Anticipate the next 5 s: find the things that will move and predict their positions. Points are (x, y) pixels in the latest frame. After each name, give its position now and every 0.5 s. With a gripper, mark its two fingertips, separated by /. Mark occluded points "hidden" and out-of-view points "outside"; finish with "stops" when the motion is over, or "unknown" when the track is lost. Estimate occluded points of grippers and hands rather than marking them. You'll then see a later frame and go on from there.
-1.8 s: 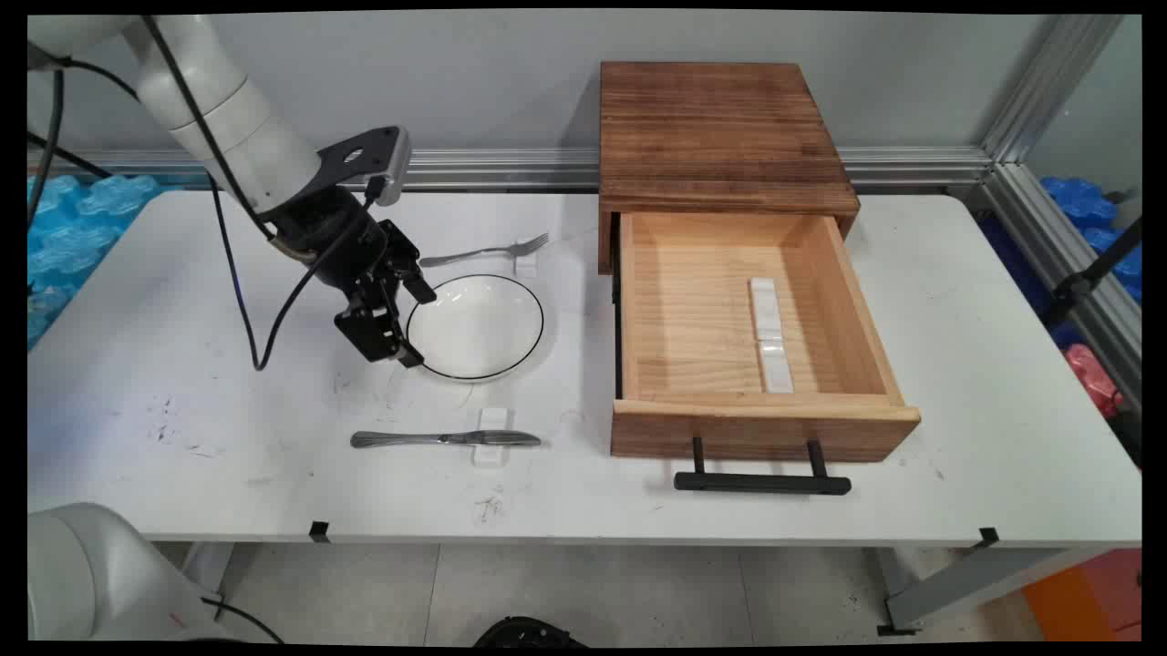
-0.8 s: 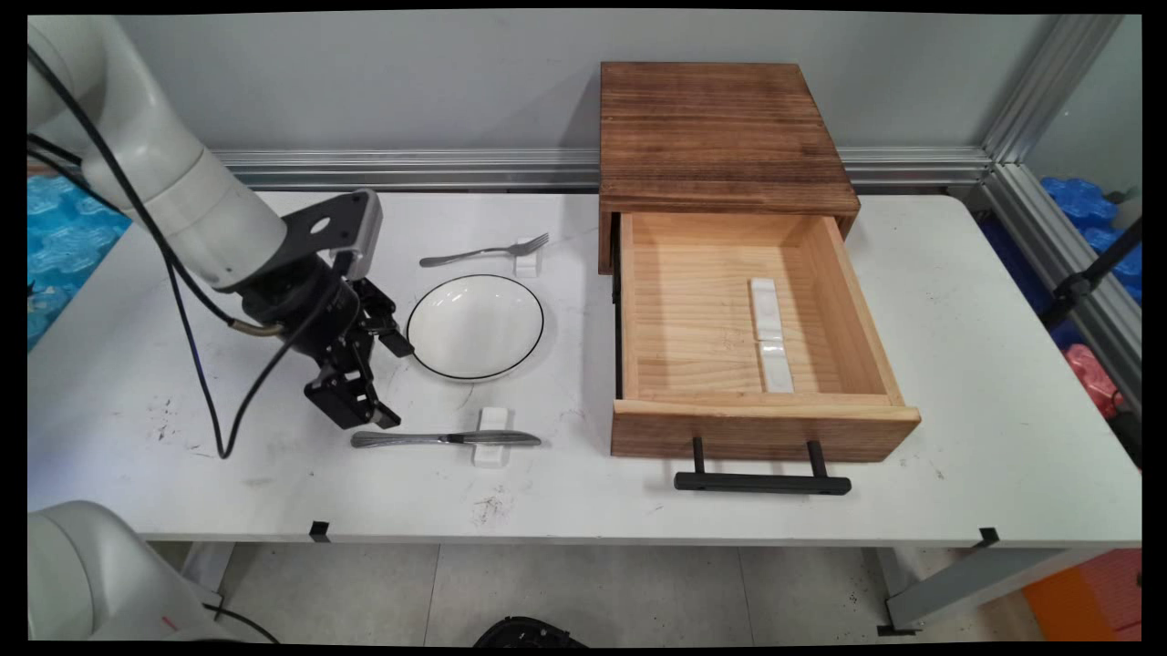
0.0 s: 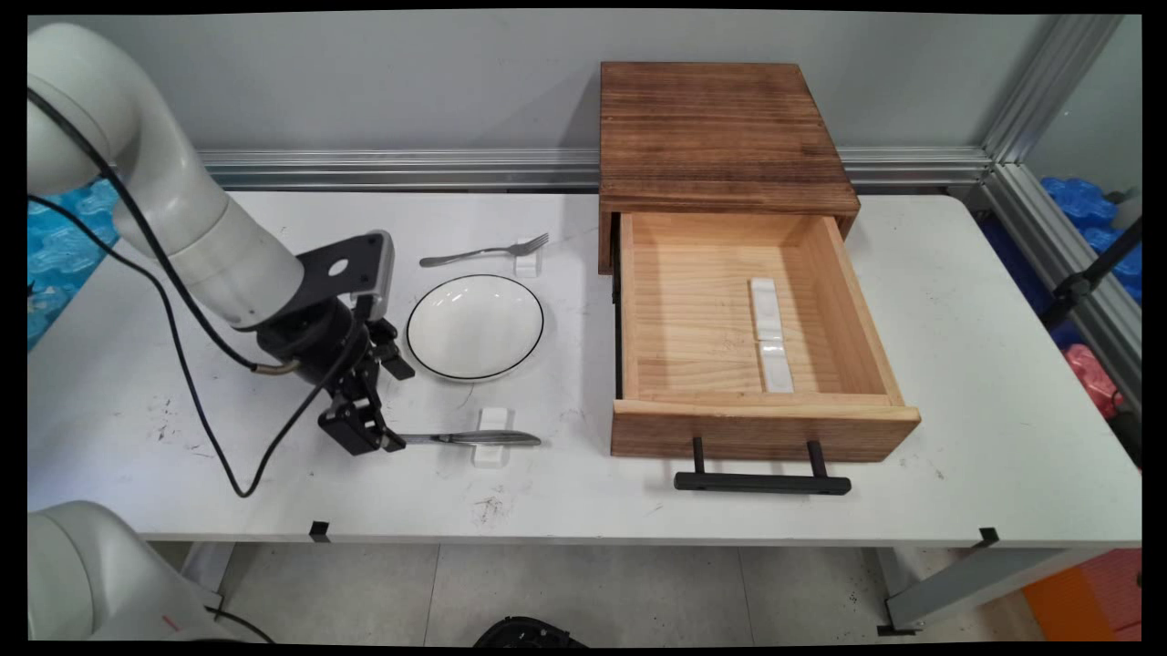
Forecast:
silver table knife: (447, 439) (447, 439) (447, 439) (447, 439) (447, 439) (447, 439) (447, 439) (445, 441) (454, 417) (466, 387) (478, 357)
black robot gripper: (401, 446)/(410, 375) (412, 451)/(422, 380) (422, 456)/(433, 384) (431, 459)/(442, 389) (438, 463)/(449, 394) (440, 465)/(449, 399) (445, 450)/(449, 426) (445, 447)/(449, 434) (453, 423)/(457, 412) (464, 393)/(467, 382) (474, 363)/(478, 352)

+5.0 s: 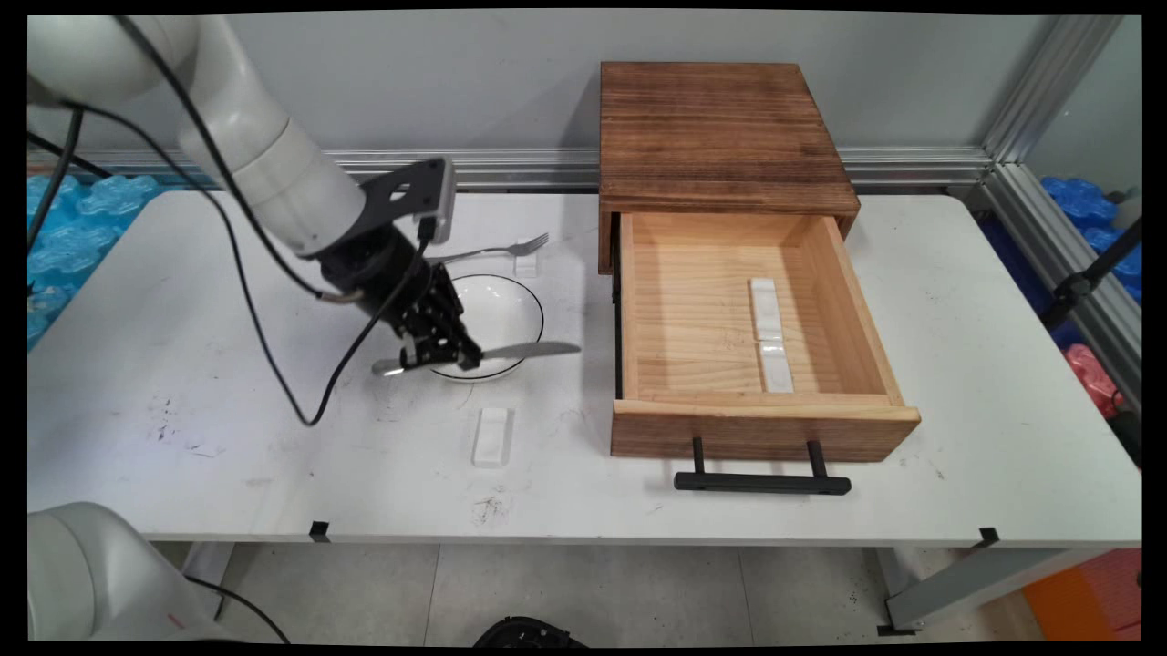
silver table knife: (478, 357) (529, 326) (580, 295) (638, 288) (701, 297) (744, 314) (761, 330) (764, 342) (761, 352) (755, 360) (750, 364)
black robot gripper: (474, 363)/(478, 352) (523, 333)/(526, 322) (573, 303)/(575, 292) (630, 297)/(631, 286) (692, 306)/(692, 294) (737, 323)/(737, 311) (752, 339)/(752, 328) (756, 350)/(756, 339) (754, 361)/(754, 350) (749, 369)/(748, 359) (744, 373)/(743, 362)

